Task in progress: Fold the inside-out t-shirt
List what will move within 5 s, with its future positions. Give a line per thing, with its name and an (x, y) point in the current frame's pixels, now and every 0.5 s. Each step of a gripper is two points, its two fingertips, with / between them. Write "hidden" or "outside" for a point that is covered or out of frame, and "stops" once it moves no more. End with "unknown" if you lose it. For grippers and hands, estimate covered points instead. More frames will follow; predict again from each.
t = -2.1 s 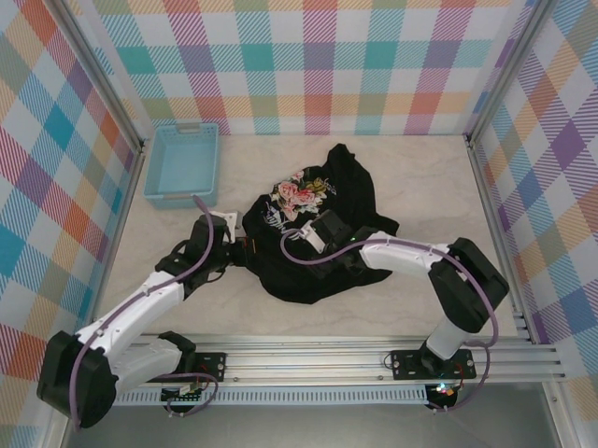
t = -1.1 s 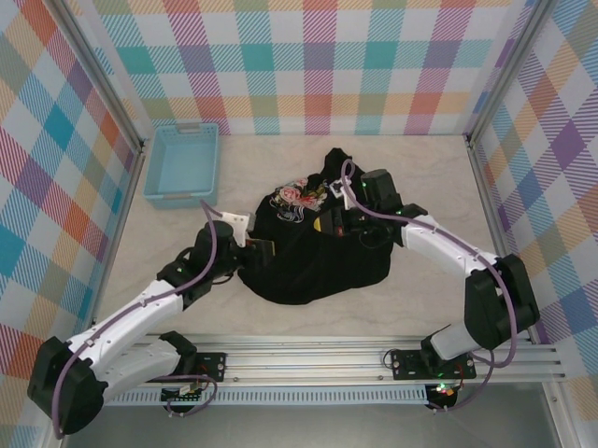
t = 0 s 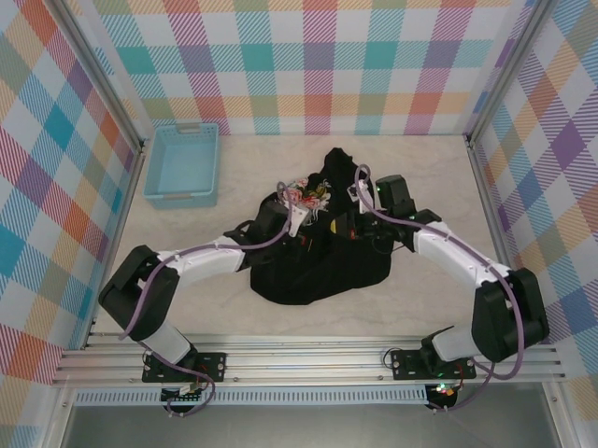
robot's left gripper: (308, 241)/(308, 241) (307, 234)/(308, 234) (303, 233)/(303, 233) (274, 223)/(275, 223) (258, 233)/(276, 236) (296, 250)/(306, 258) (303, 253)/(307, 255) (301, 242)/(301, 242) (297, 218)/(297, 218) (299, 223)/(300, 223) (284, 230)/(299, 239)
robot's right gripper: (332, 227)/(333, 227) (325, 250)/(341, 242) (324, 247)/(330, 244) (316, 241)/(316, 241) (315, 241)/(315, 241) (317, 242)/(317, 242) (317, 242)/(317, 241) (324, 233)/(325, 233) (329, 231)/(340, 226) (304, 242)/(312, 227) (329, 241)/(329, 241)

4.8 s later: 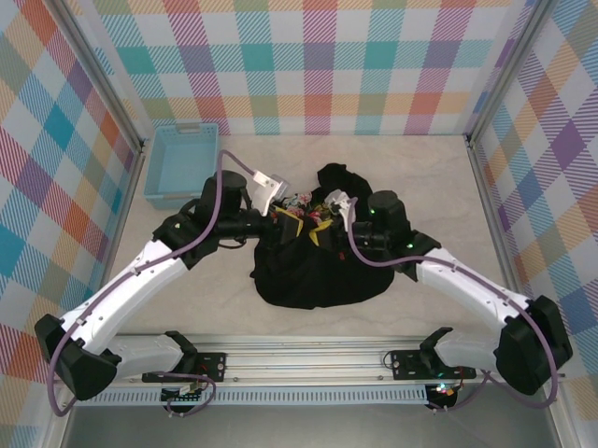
robot's left gripper: (296, 220)/(302, 224) (293, 243)/(309, 252) (315, 246)/(315, 246) (305, 228)/(305, 228) (293, 229)/(293, 229) (293, 230)/(293, 230) (293, 231)/(293, 231) (282, 227)/(283, 227) (270, 232)/(291, 238) (276, 227)/(298, 235) (298, 222)/(305, 225)
robot's right gripper: (311, 232)/(311, 232) (333, 249)/(334, 249) (337, 244)/(337, 244) (340, 220)/(340, 220) (331, 238)/(339, 230) (324, 227)/(333, 223) (314, 214)/(319, 216) (329, 206)/(329, 206) stops

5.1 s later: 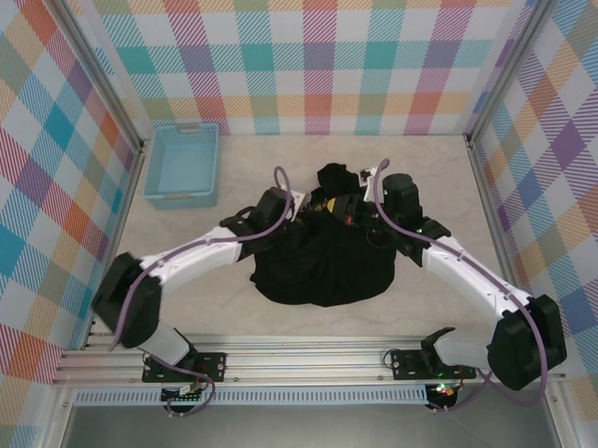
robot's left gripper: (298, 222)/(301, 224) (306, 240)/(306, 240) (307, 250)/(314, 254) (298, 243)/(320, 254) (306, 239)/(333, 248) (301, 245)/(318, 250) (300, 246)/(300, 246) (298, 232)/(299, 232) (280, 237)/(280, 237) (270, 247)/(277, 248) (277, 236)/(277, 236)
robot's right gripper: (329, 205)/(329, 205) (333, 205)/(333, 205) (335, 207)/(335, 207) (326, 214)/(326, 214) (330, 209)/(330, 209) (336, 206)/(336, 206) (339, 206)/(339, 206) (341, 206)/(341, 206) (337, 203)/(337, 203) (338, 203)/(338, 203) (343, 196)/(343, 196)

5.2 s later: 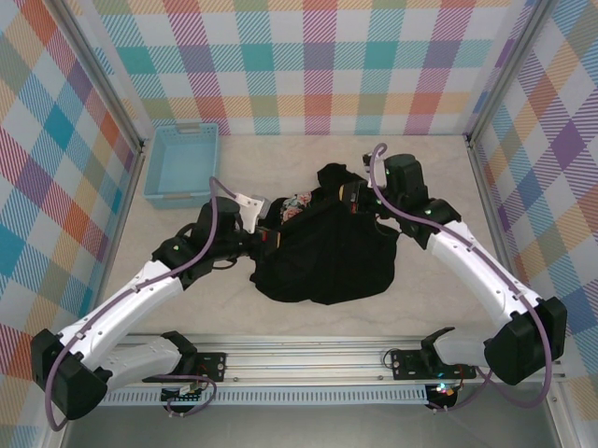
black floral t-shirt: (326, 243) (326, 243) (326, 243) (326, 243) (326, 243) (326, 243) (325, 243) (318, 241) (313, 240) (302, 234) (291, 224)
robot's left gripper: (278, 236)/(278, 236) (277, 237)/(280, 237) (280, 239)/(296, 245) (293, 244)/(304, 249) (300, 250)/(311, 251) (306, 250)/(310, 251) (282, 219)/(283, 219) (215, 196)/(215, 196) (206, 194)/(206, 194) (176, 180)/(176, 180) (155, 170)/(155, 170)
robot's right gripper: (343, 190)/(343, 190) (336, 199)/(336, 199) (351, 209)/(352, 209) (351, 208)/(351, 208) (351, 208)/(351, 208) (350, 208)/(350, 208) (342, 201)/(342, 201) (350, 204)/(364, 204) (360, 231)/(371, 230) (400, 205)/(400, 205) (414, 199)/(414, 199)

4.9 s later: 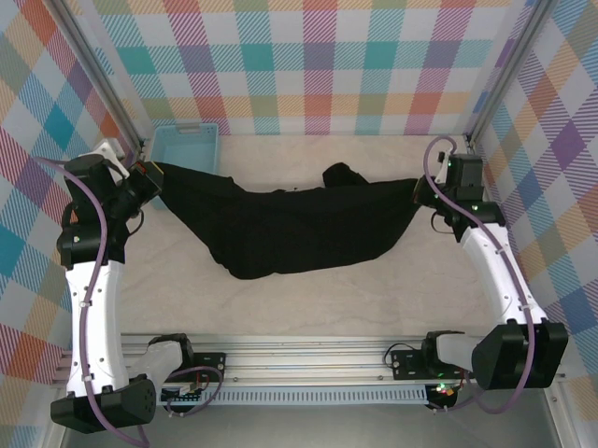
black floral t-shirt: (289, 222) (298, 232) (299, 232) (300, 232) (300, 232) (290, 189) (318, 197) (304, 192) (316, 230) (313, 245) (313, 245)
robot's left gripper: (154, 168)/(154, 168) (164, 194)/(164, 194) (172, 199)/(172, 199) (174, 198)/(174, 197) (174, 197)/(174, 196) (133, 144)/(133, 144) outside (92, 22)/(92, 22) (215, 126)/(233, 120) (241, 153)/(262, 146) (250, 159)/(270, 156)
robot's right gripper: (421, 185)/(421, 185) (394, 255)/(403, 261) (382, 226)/(394, 230) (381, 235)/(390, 237) (382, 233)/(383, 233) (453, 139)/(454, 139) (559, 127)/(560, 127) (502, 56)/(503, 56) (413, 116)/(427, 117) (379, 170)/(397, 172) (380, 171)/(395, 178)

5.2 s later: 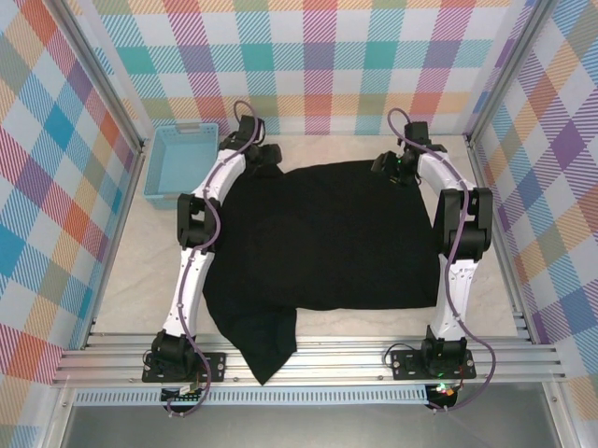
black floral t-shirt: (313, 245) (314, 244) (314, 243) (314, 243) (317, 241) (329, 232) (328, 221) stops
robot's left gripper: (256, 160)/(275, 156) (262, 158)/(279, 152) (263, 151)/(282, 144) (240, 186)/(261, 177) (223, 237)/(246, 228) (235, 221)/(257, 213) (230, 207)/(252, 200) (231, 205)/(255, 198) (252, 272)/(276, 268) (249, 291)/(272, 287) (248, 292)/(271, 287)
robot's right gripper: (377, 170)/(391, 178) (387, 174)/(399, 182) (389, 162)/(403, 169) (382, 214)/(399, 221) (400, 220)/(416, 227) (412, 204)/(427, 210) (405, 198)/(420, 204) (398, 205)/(415, 212) (419, 229)/(434, 236) (423, 231)/(426, 232) (436, 225)/(437, 225)

